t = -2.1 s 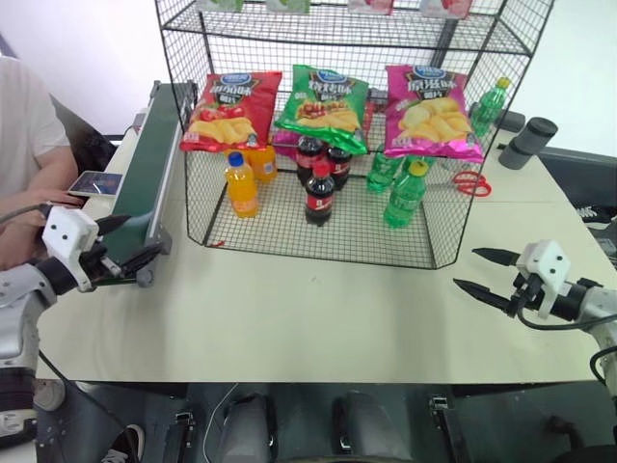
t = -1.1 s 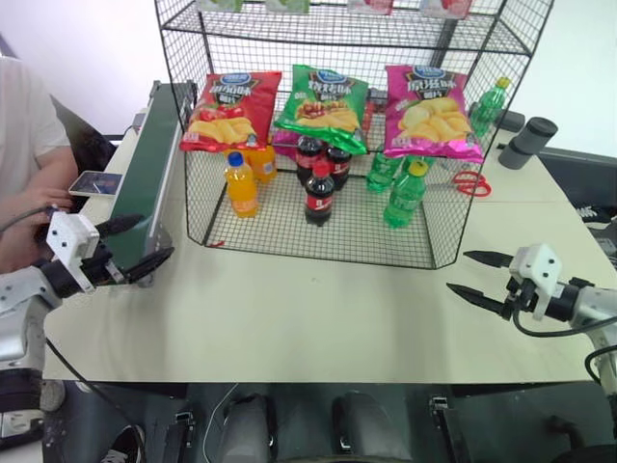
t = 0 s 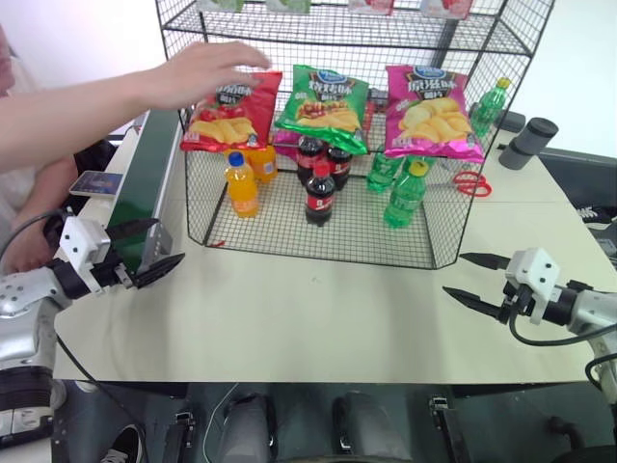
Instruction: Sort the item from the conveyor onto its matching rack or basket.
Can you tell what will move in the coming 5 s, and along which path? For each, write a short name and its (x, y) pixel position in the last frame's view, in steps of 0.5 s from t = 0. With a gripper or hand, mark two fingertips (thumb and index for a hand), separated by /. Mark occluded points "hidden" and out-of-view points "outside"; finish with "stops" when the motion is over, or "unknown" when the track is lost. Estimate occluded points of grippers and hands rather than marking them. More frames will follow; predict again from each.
green chip bag: (324, 108) (301, 119) (239, 121) (85, 71) (85, 33) (125, 63) (165, 93) (170, 104) (165, 116) (159, 126) (150, 139)
left gripper: (159, 220)/(186, 254) (163, 222)/(189, 255) (167, 224)/(192, 257) (169, 226)/(194, 259) (168, 229)/(193, 260) (167, 229)/(193, 260) (166, 229)/(193, 260) (159, 231)/(188, 259) (153, 232)/(184, 260) (132, 233)/(170, 263) (88, 244)/(127, 283)
right gripper: (459, 255)/(442, 287) (459, 253)/(441, 285) (459, 251)/(440, 283) (456, 248)/(438, 281) (451, 247)/(434, 281) (448, 247)/(432, 281) (446, 248)/(430, 281) (443, 247)/(428, 281) (434, 245)/(419, 278) (364, 229)/(352, 263) (326, 250)/(322, 293)
hand on the right: (258, 82)/(271, 64) (275, 78)/(288, 68) (214, 78)/(231, 73) (21, 34)/(40, 15) outside outside (181, 108)/(191, 98) (69, 75)/(94, 83) (37, 185)/(48, 189) (50, 198)/(64, 203) (48, 199)/(62, 204)
hand on the left: (52, 253)/(42, 271) (52, 253)/(42, 273) (51, 253)/(41, 276) (47, 255)/(39, 278) (44, 257)/(38, 280) (43, 259)/(37, 281) (43, 260)/(37, 282) (42, 262)/(37, 285) (35, 251)/(21, 273) stops

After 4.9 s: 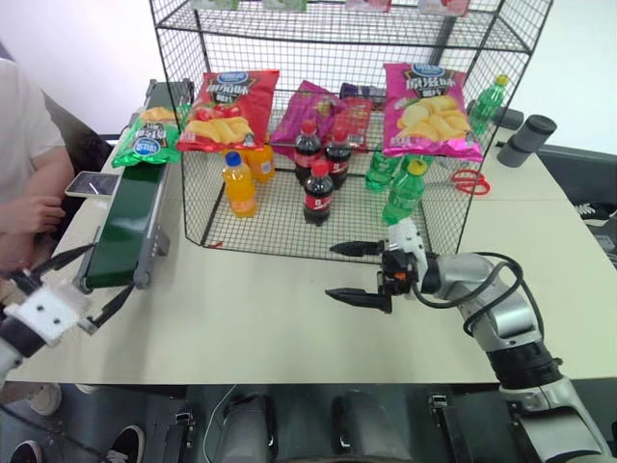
green chip bag: (152, 136) (141, 152) (133, 171) (129, 189) (125, 209) (120, 229) (116, 243) (118, 245) (148, 287) (230, 278) (275, 308)
left gripper: (95, 244)/(135, 283) (56, 242)/(94, 284) (52, 238)/(88, 277) (63, 239)/(96, 277) (74, 239)/(103, 276) (86, 241)/(112, 279) (94, 240)/(113, 277) (114, 256)/(117, 264) (144, 291)/(141, 295) (216, 283)/(211, 287) (252, 306)/(247, 308)
right gripper: (329, 249)/(324, 292) (316, 254)/(314, 298) (316, 242)/(310, 286) (319, 241)/(313, 285) (322, 241)/(316, 283) (326, 239)/(318, 282) (327, 239)/(320, 281) (330, 237)/(321, 280) (343, 237)/(335, 280) (349, 260)/(362, 303) (350, 275)/(367, 323)
hand on the right: (50, 198)/(64, 203) (41, 203)/(54, 207) (38, 205)/(50, 209) (39, 207)/(51, 211) (40, 210)/(52, 214) (41, 211)/(54, 215) (43, 211)/(55, 215) (44, 208)/(57, 213) (67, 197)/(79, 202) (75, 176)/(88, 196) outside
hand on the left: (33, 253)/(19, 274) (27, 255)/(14, 276) (23, 255)/(10, 275) (24, 256)/(12, 278) (26, 258)/(14, 281) (29, 258)/(16, 287) (31, 261)/(19, 287) (33, 262)/(20, 287) (39, 255)/(27, 276) (40, 258)/(29, 281) (23, 245)/(8, 268)

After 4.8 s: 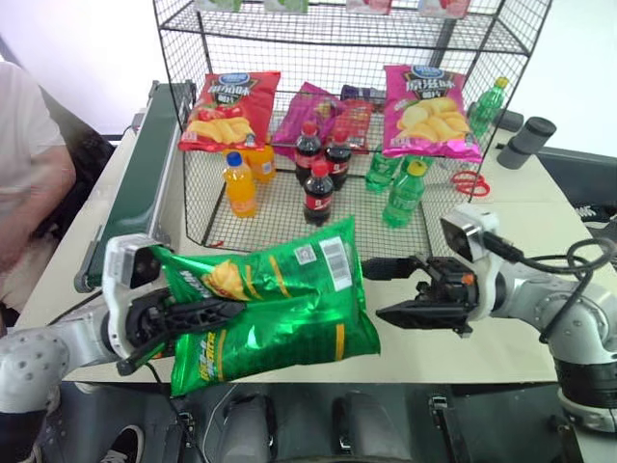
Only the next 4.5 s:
green chip bag: (269, 307) (283, 310) (297, 307) (311, 272) (325, 213) (337, 138) (345, 102) (339, 97) (329, 98) (323, 97)
left gripper: (247, 306)/(242, 308) (260, 307)/(255, 309) (261, 303)/(256, 306) (236, 286)/(234, 269) (230, 274)/(224, 248) (237, 264)/(224, 238) (241, 259)/(224, 230) (244, 260)/(225, 229) (247, 264)/(228, 232) (250, 266)/(230, 234)
right gripper: (355, 266)/(375, 313) (342, 288)/(354, 340) (335, 308)/(330, 311) (341, 279)/(337, 282) (350, 226)/(347, 226) (362, 158)/(360, 152) (365, 126)/(365, 118) (350, 111)/(350, 103) (314, 107)/(316, 97) (261, 122)/(286, 80)
hand on the right: outside outside outside (14, 123)/(27, 141) (10, 126)/(22, 142) (5, 131)/(15, 144) outside outside outside outside
hand on the left: (23, 245)/(8, 268) outside outside (63, 205)/(62, 216) (62, 206)/(60, 217) (60, 207)/(58, 218) (61, 207)/(58, 219) (62, 207)/(59, 219) (59, 209)/(56, 221) (52, 213)/(49, 225)

